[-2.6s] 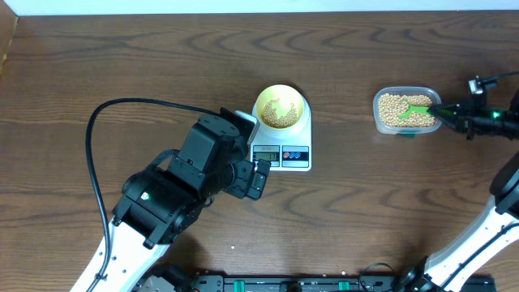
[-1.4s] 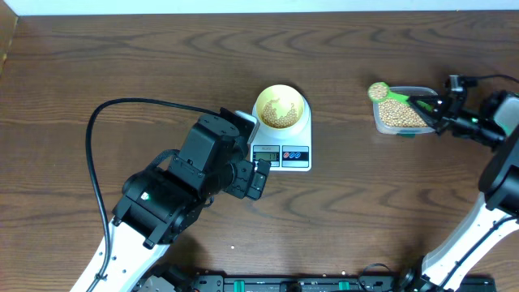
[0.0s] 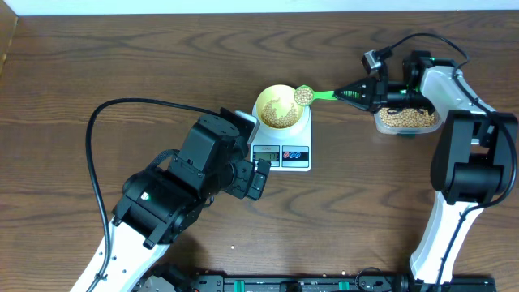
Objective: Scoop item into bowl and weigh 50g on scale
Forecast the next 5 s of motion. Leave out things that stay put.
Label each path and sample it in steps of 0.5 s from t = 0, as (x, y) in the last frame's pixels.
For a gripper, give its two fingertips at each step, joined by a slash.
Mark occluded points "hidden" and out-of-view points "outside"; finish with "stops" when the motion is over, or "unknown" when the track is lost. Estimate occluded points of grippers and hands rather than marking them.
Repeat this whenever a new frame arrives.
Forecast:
green plastic scoop: (319, 96) (307, 94) (299, 90) (294, 90) (293, 92) (294, 97) (294, 96) (296, 97) (297, 92) (302, 76) (319, 24)
robot's right gripper: (335, 93)/(335, 93) (320, 93)/(320, 93) (315, 86)/(315, 86) (308, 87)/(308, 87) (308, 88)/(308, 88) (309, 94)/(309, 94) (309, 94)/(309, 94) (312, 95)/(312, 95) (313, 97)/(313, 97) (315, 79)/(315, 79) (346, 28)/(346, 28)

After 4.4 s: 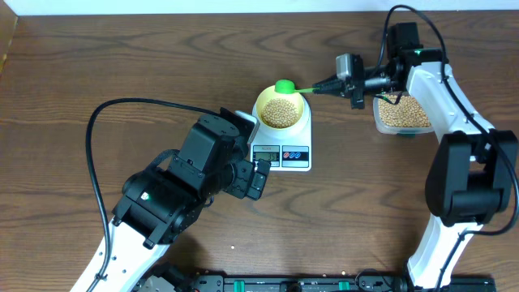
green plastic scoop: (298, 89) (319, 24) hidden hidden hidden hidden (408, 115) (412, 111) (416, 108) (416, 102) (397, 92)
robot's right gripper: (315, 87)/(315, 87) (335, 27)/(335, 27) (405, 68)/(405, 68) (436, 93)/(436, 93) (424, 113)/(424, 113) (412, 112)/(412, 112) (414, 112)/(414, 112) (414, 108)/(414, 108) (425, 109)/(425, 109) (438, 103)/(438, 103) (424, 93)/(424, 93)

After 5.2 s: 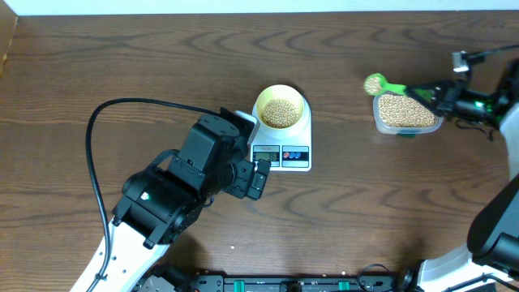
green plastic scoop: (389, 88) (338, 75) (307, 87) (291, 96) (295, 97) (290, 100) (290, 100) (290, 99) (290, 99) (289, 99) (286, 101)
robot's right gripper: (405, 88)/(405, 88) (354, 75)/(354, 75) (320, 86)/(320, 86) (306, 91)/(306, 91) (305, 96)/(305, 96) (298, 99)/(298, 99) (301, 99)/(301, 99) (302, 102)/(302, 102) (301, 102)/(301, 102) (300, 97)/(300, 97) (296, 100)/(296, 100)

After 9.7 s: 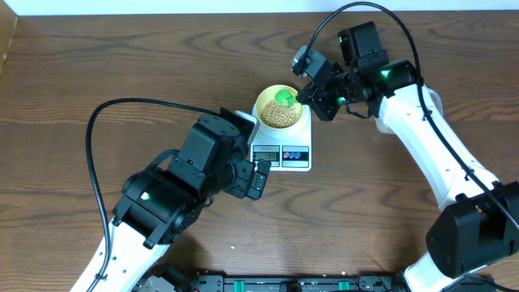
green plastic scoop: (289, 99) (289, 100) (292, 98) (294, 95) (304, 87) (339, 62) hidden (414, 122) (402, 121) (403, 119) (409, 116)
robot's right gripper: (299, 98)/(299, 98) (301, 98)/(301, 98) (302, 98)/(302, 98) (304, 93)/(304, 93) (304, 89)/(304, 89) (375, 66)/(375, 66) (412, 89)/(412, 89) (412, 107)/(412, 107) (394, 112)/(394, 112) (408, 113)/(408, 113) (421, 109)/(421, 109)

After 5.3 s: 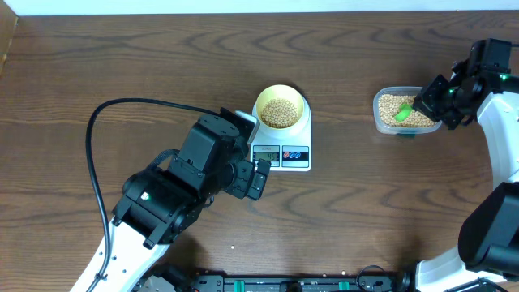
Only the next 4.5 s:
green plastic scoop: (405, 111) (399, 109) (402, 107) (404, 100) (398, 93) (381, 82) (349, 70) (327, 73) (304, 77) (296, 83)
robot's right gripper: (416, 105)/(416, 105) (407, 105)/(407, 105) (413, 104)/(413, 104) (426, 106)/(426, 106) (420, 99)/(420, 99) (398, 81)/(398, 81) (365, 68)/(365, 68) (332, 69)/(332, 69) (312, 76)/(312, 76) (310, 84)/(310, 84)

